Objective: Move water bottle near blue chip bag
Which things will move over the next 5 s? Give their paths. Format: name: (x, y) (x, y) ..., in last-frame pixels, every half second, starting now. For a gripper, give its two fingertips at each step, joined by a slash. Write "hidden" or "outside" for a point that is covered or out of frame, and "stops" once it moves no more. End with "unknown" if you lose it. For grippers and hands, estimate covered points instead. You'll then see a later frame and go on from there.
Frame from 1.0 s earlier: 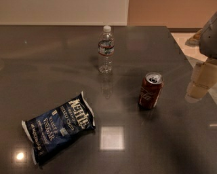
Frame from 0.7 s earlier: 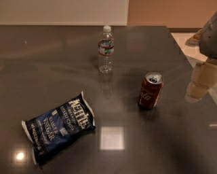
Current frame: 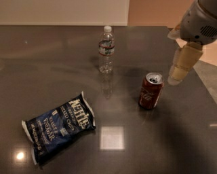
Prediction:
clear plastic water bottle: (106, 51) (106, 51) (106, 51) (106, 51) (106, 51) (106, 51) (106, 51) (106, 51) (106, 51) (105, 51) (103, 53)
robot gripper: (173, 83)/(169, 36) (152, 72)/(152, 31) (135, 68)/(141, 32) (121, 65)/(132, 33) (112, 63)/(126, 33) (108, 60)/(122, 33) (104, 58)/(118, 33) (102, 55)/(113, 35) (102, 50)/(107, 41) (102, 51)/(107, 41) (100, 52)/(104, 42)

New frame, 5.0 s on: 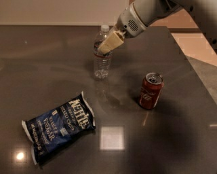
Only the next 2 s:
clear plastic water bottle: (103, 53) (101, 61) (100, 72) (98, 79) (97, 82)
robot gripper: (100, 52)/(104, 42) (99, 60)/(103, 49) (98, 72)/(102, 59) (97, 79)/(101, 65) (95, 83)/(99, 69)

